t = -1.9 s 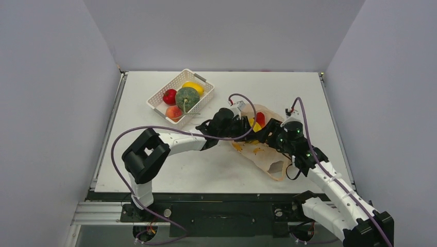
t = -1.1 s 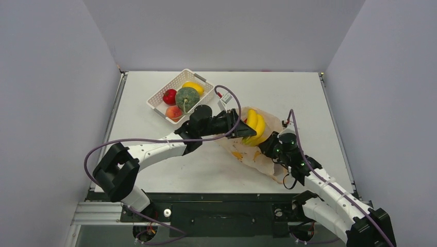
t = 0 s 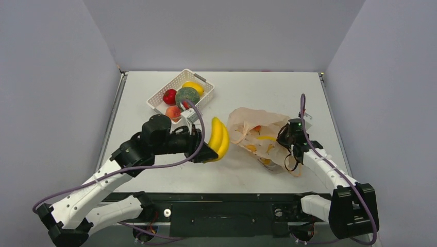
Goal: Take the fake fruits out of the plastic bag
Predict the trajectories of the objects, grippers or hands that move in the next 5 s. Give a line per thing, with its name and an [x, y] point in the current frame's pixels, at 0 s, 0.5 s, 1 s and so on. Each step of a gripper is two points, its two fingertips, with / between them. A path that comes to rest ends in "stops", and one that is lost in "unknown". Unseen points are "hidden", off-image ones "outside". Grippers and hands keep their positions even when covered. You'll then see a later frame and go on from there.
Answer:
translucent peach plastic bag: [262, 138] [258, 139] [257, 139] [257, 139] [257, 139] [257, 140] [252, 143] [256, 143] [257, 143] [248, 141] [233, 142]
yellow banana bunch: [218, 139] [183, 102] [187, 78] [191, 83] stops
single yellow banana: [268, 139] [264, 139] [264, 139] [264, 139] [264, 139] [264, 139] [264, 140] [261, 140] [262, 140] [252, 141] [236, 141]
robot's left gripper: [214, 151]/[218, 154] [178, 111]/[185, 110] [187, 81]/[192, 78] [195, 80]/[200, 77] [190, 84]/[197, 80] [185, 87]/[201, 81] [184, 110]/[200, 110] [226, 160]/[238, 169] [247, 157]/[261, 169] [236, 151]/[252, 161] [233, 154]/[248, 162]
robot's right gripper: [278, 137]/[280, 138] [268, 140]/[270, 141] [268, 140]/[271, 141] [270, 140]/[272, 141] [269, 140]/[272, 141] [268, 140]/[272, 141] [228, 148]/[236, 147] [258, 140]/[272, 143] [284, 144]/[298, 152] [254, 137]/[256, 137] [251, 144]/[252, 144]

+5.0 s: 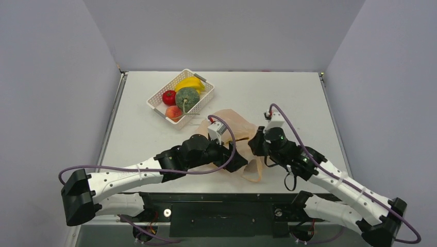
translucent peach plastic bag: [232, 141] [239, 157] [236, 155] [229, 151] [232, 152] [232, 152] [232, 152] [233, 149] [239, 153] [240, 155] [239, 157]
single yellow banana: [236, 141] hidden hidden [229, 147] [231, 147] [230, 148] hidden [238, 151] hidden hidden hidden
robot's left gripper: [233, 153]/[248, 161] [239, 162]/[254, 169] [237, 155]/[251, 161] [221, 152]/[234, 158] [223, 164]/[237, 170] [232, 163]/[245, 168] [230, 158]/[243, 163] [229, 169]/[240, 172] [242, 179]/[250, 182] [243, 180]/[251, 182] [239, 174]/[250, 179]
robot's right gripper: [249, 142]/[250, 142] [271, 179]/[272, 179] [258, 163]/[271, 164] [240, 159]/[255, 155] [249, 156]/[266, 156] [247, 152]/[267, 158] [246, 155]/[265, 157] [260, 145]/[261, 145] [262, 142]/[276, 144] [256, 157]/[276, 158] [268, 160]/[270, 160]

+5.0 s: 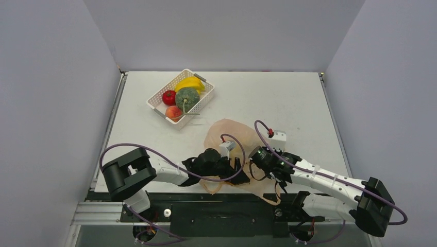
translucent peach plastic bag: [239, 157] [242, 160] [247, 146] [248, 146] [250, 146] [248, 146] [234, 145] [234, 147] [239, 144] [242, 146] [246, 148]
single yellow banana: hidden hidden hidden hidden hidden hidden [229, 144] [234, 143] [237, 141] hidden hidden
robot's left gripper: [239, 175]/[250, 179] [246, 165]/[258, 171] [228, 132]/[242, 137] [212, 135]/[227, 141] [211, 146]/[223, 152] [220, 143]/[221, 144] [207, 118]/[208, 118] [212, 114]/[213, 114] [196, 111]/[205, 113] [234, 161]/[242, 167] [246, 156]/[255, 160]
robot's right gripper: [268, 159]/[270, 160] [268, 160]/[269, 161] [266, 158]/[268, 158] [266, 162]/[268, 162] [265, 161]/[267, 162] [265, 161]/[267, 161] [250, 160]/[251, 160] [263, 163]/[264, 163] [266, 163]/[267, 163] [267, 165]/[268, 165] [268, 167]/[270, 168]

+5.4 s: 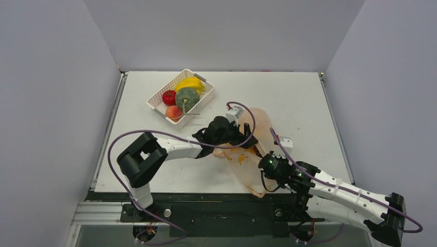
single yellow banana: hidden hidden hidden hidden [252, 142] [249, 149] [247, 151] [246, 143] [247, 141] [251, 137] [246, 139]
robot's left gripper: [244, 136]/[257, 141] [242, 147]/[254, 153] [240, 158]/[251, 165] [237, 163]/[247, 169] [236, 163]/[246, 169] [234, 169]/[245, 175] [233, 171]/[245, 179] [240, 151]/[253, 159] [238, 142]/[252, 151] [243, 136]/[256, 145] [239, 140]/[241, 141]
robot's right gripper: [267, 167]/[269, 168] [263, 143]/[277, 145] [254, 143]/[273, 139] [256, 153]/[269, 149] [281, 128]/[283, 128] [276, 145]/[284, 147] [252, 146]/[271, 149] [266, 160]/[268, 160] stops

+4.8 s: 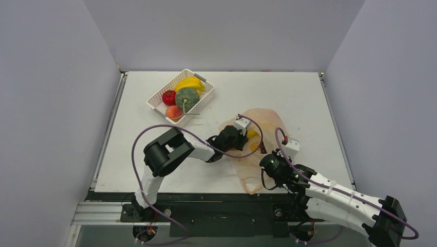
translucent peach plastic bag: [255, 147] [249, 148] [244, 148] [240, 152] [232, 154] [230, 153] [229, 153] [230, 154] [229, 154] [227, 154] [231, 153]
single yellow banana: [250, 135] [238, 147] [227, 159] [219, 162] [212, 159] [208, 156] [206, 157] [207, 165] [207, 168] [201, 171] [194, 174]
robot's left gripper: [245, 138]/[247, 139] [238, 142]/[240, 143] [215, 170]/[217, 170] [207, 171]/[209, 171] [202, 164]/[204, 165] [194, 158]/[197, 159] [191, 164]/[194, 164] [193, 173]/[196, 173] [193, 183]/[196, 183] [188, 180]/[191, 179] [179, 188]/[182, 187]
robot's right gripper: [270, 161]/[272, 162] [259, 162]/[260, 162] [266, 149]/[268, 149] [247, 153]/[254, 152] [225, 153]/[242, 149] [216, 156]/[232, 148] [223, 143]/[233, 140] [246, 128]/[248, 128] [247, 129]/[249, 129] [232, 136]/[246, 130] [222, 165]/[235, 151]

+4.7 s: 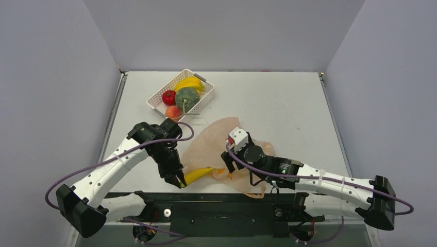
translucent peach plastic bag: [227, 154] [233, 152] [231, 152] [231, 152] [231, 152] [231, 152] [231, 152] [234, 152] [236, 152] [234, 146] [234, 132]
single yellow banana: [197, 175] [192, 170] [185, 112] [169, 75] [174, 78] [179, 81] stops
robot's left gripper: [181, 186]/[185, 185] [176, 184]/[179, 183] [174, 130]/[177, 128] [160, 98]/[163, 97] [171, 98]/[173, 97] [167, 99]/[174, 96] [164, 100]/[183, 95] [234, 161]/[247, 171] [236, 159]/[250, 166] [230, 137]/[246, 141] [209, 116]/[227, 118]
robot's right gripper: [223, 156]/[236, 144] [237, 148]/[249, 141] [240, 139]/[253, 136] [242, 142]/[254, 139] [246, 142]/[258, 139] [248, 142]/[261, 140] [249, 151]/[264, 149] [254, 160]/[269, 163] [262, 171]/[266, 172] [259, 157]/[260, 157] [244, 129]/[245, 129]

